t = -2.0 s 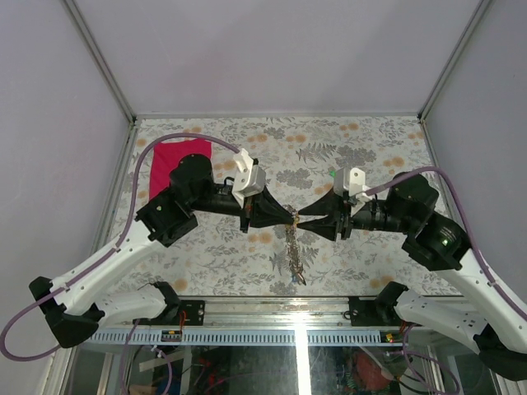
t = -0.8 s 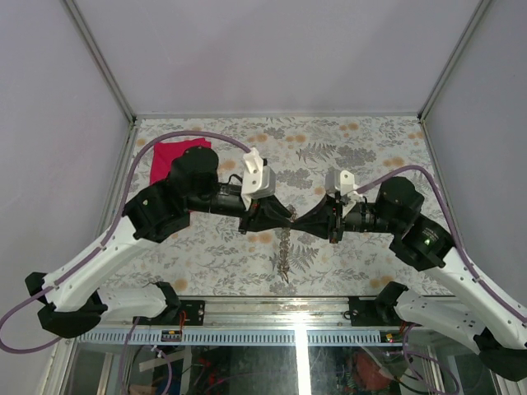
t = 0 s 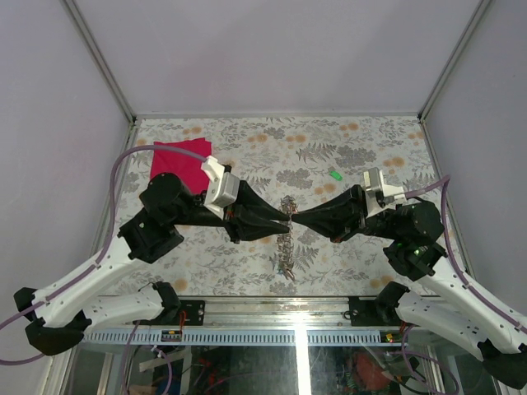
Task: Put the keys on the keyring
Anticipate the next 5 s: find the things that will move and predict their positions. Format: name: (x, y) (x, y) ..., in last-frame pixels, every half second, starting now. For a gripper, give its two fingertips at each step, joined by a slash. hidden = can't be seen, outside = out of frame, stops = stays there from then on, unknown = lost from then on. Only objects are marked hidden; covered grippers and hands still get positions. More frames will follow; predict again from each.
large metal keyring with clips: (287, 239) (288, 240) (287, 243) (294, 244) (291, 246) (293, 247) (295, 243) (296, 238) (298, 234) stops
robot's left gripper: (291, 219)/(290, 226) (288, 211)/(288, 219) (293, 213)/(293, 218) (296, 217)/(296, 217) (297, 221)/(297, 221) (296, 222)/(296, 222) (290, 218)/(290, 222) (278, 209)/(279, 214) (280, 202)/(280, 208) (286, 206)/(286, 212) (292, 203)/(292, 210)
robot's right gripper: (293, 215)/(293, 215) (294, 217)/(294, 217) (294, 217)/(294, 217) (296, 219)/(296, 216) (298, 223)/(298, 216) (295, 223)/(295, 216) (296, 220)/(296, 220) (296, 207)/(296, 207) stops

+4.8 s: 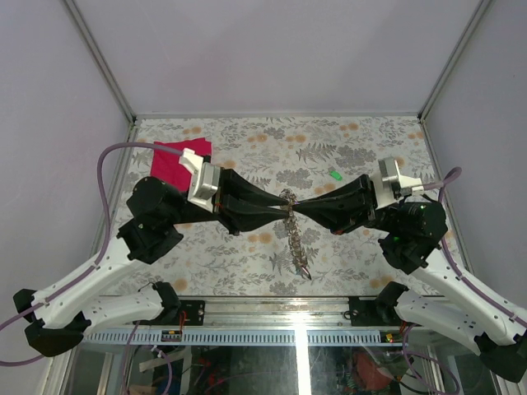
large metal keyring with clips: (294, 234) (294, 234) (293, 236) (289, 240) (283, 237) (283, 237) (281, 238) (281, 238) stops
robot's left gripper: (290, 203)/(290, 211) (293, 206)/(293, 206) (292, 209)/(292, 209) (289, 216)/(289, 216) (286, 211)/(286, 211) (285, 212)/(285, 212) (285, 213)/(285, 213) (283, 211)/(284, 215) (279, 205)/(280, 221) (283, 204)/(284, 218) (288, 206)/(288, 215)
robot's right gripper: (295, 204)/(295, 204) (294, 204)/(294, 204) (304, 217)/(305, 199) (294, 218)/(296, 202) (290, 220)/(292, 205) (287, 218)/(289, 204) (284, 213)/(285, 211) (284, 213)/(284, 213) (286, 213)/(286, 213) stops

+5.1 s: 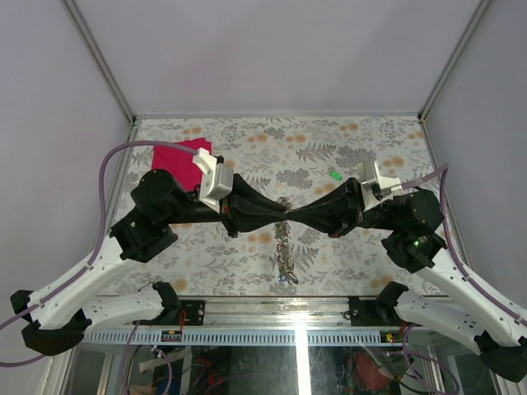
large metal keyring with clips: (284, 241) (284, 236) (281, 230) (279, 226) (274, 222) (267, 212) (265, 214) (263, 216) (262, 214) (260, 213) (257, 217)
key with green tag: (334, 174) (334, 174) (334, 174) (334, 174) hidden (334, 174) (334, 174) (334, 175) (334, 176) (334, 177) (324, 213)
robot's left gripper: (288, 210)/(288, 214) (289, 213)/(289, 213) (287, 206)/(287, 206) (278, 204)/(278, 204) (273, 196)/(273, 196) (263, 185)/(263, 185) (262, 189)/(262, 189) (257, 191)/(257, 191) stops
robot's right gripper: (288, 214)/(288, 214) (290, 216)/(290, 212) (313, 217)/(316, 201) (321, 197)/(329, 187) (320, 184)/(330, 181) (334, 168)/(344, 169) (329, 165)/(346, 165) (328, 164)/(342, 163) (326, 174)/(339, 172) (331, 175)/(335, 174) (321, 206)/(325, 205)

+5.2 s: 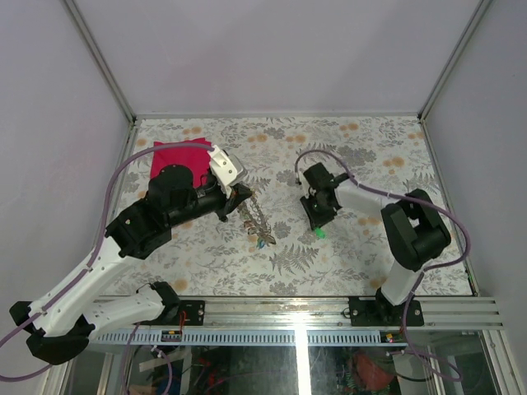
key with green tag: (318, 231) (315, 259) (315, 259) (315, 259) (312, 261) stops
robot's right gripper: (314, 228)/(318, 226) (303, 236)/(316, 231) (301, 248)/(312, 245) (307, 256)/(316, 254) (305, 256)/(311, 255) (304, 254)/(310, 253) (304, 254)/(309, 253) (305, 255)/(306, 255) (307, 250)/(309, 249) (304, 258)/(312, 255) (307, 260)/(313, 257)

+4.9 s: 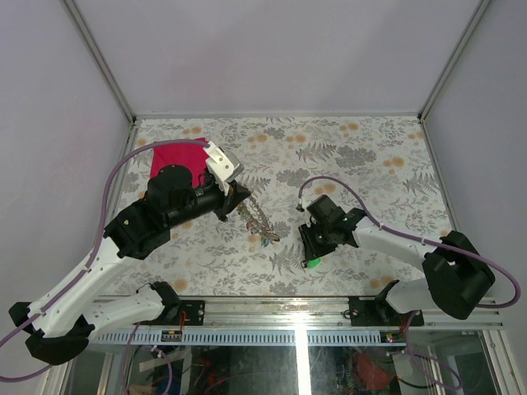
large metal keyring with clips: (257, 218) (257, 218) (257, 218) (256, 218) (256, 218) (257, 218) (257, 219) (258, 223) (267, 227) (273, 230) (275, 232)
key with green tag: (311, 263) (309, 263) (309, 263) (309, 264) (307, 263) (304, 261) (302, 260) hidden (294, 215) (289, 218) (281, 219)
robot's left gripper: (251, 192)/(251, 192) (251, 192)/(251, 192) (251, 192)/(251, 192) (251, 192)/(251, 192) (251, 192)/(251, 192) (251, 192)/(251, 192) (250, 193)/(250, 193) (255, 203)/(255, 203) (267, 209)/(267, 209) (272, 211)/(272, 211) (275, 214)/(275, 214)
robot's right gripper: (307, 259)/(313, 256) (305, 264)/(311, 261) (303, 262)/(308, 260) (302, 265)/(307, 262) (303, 264)/(304, 263) (301, 258)/(301, 258) (303, 244)/(303, 244) (308, 230)/(308, 230) (301, 208)/(301, 208) (289, 211)/(289, 211) (282, 211)/(282, 211)

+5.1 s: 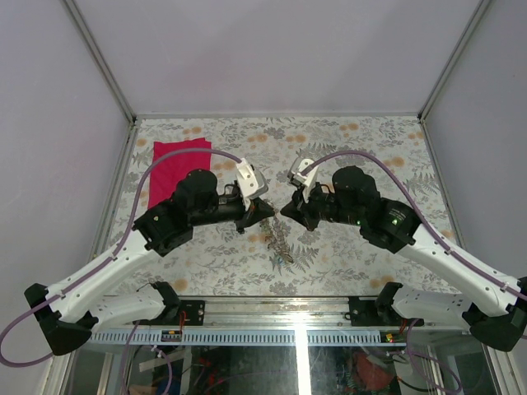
large metal keyring with clips: (275, 232) (271, 226) (257, 220) (248, 217) (243, 216) (233, 217) (233, 217) (238, 215) stops
key with green tag: (279, 219) (273, 271) (273, 275) (273, 275) (273, 275) (275, 275) (282, 270) (293, 269) (296, 269) (299, 267) (303, 263)
robot's left gripper: (276, 213)/(276, 213) (270, 207)/(270, 207) (249, 198)/(249, 198) (238, 198)/(238, 198) (235, 195)/(235, 195) (229, 191)/(229, 191) stops
robot's right gripper: (281, 211)/(281, 211) (293, 207)/(294, 205) (294, 249)/(301, 245) (272, 269)/(282, 262) (267, 271)/(276, 264) (267, 270)/(275, 264) (282, 260)/(282, 260) (291, 256)/(297, 252) (292, 260)/(300, 255) (293, 264)/(300, 258) (296, 261)/(298, 260)

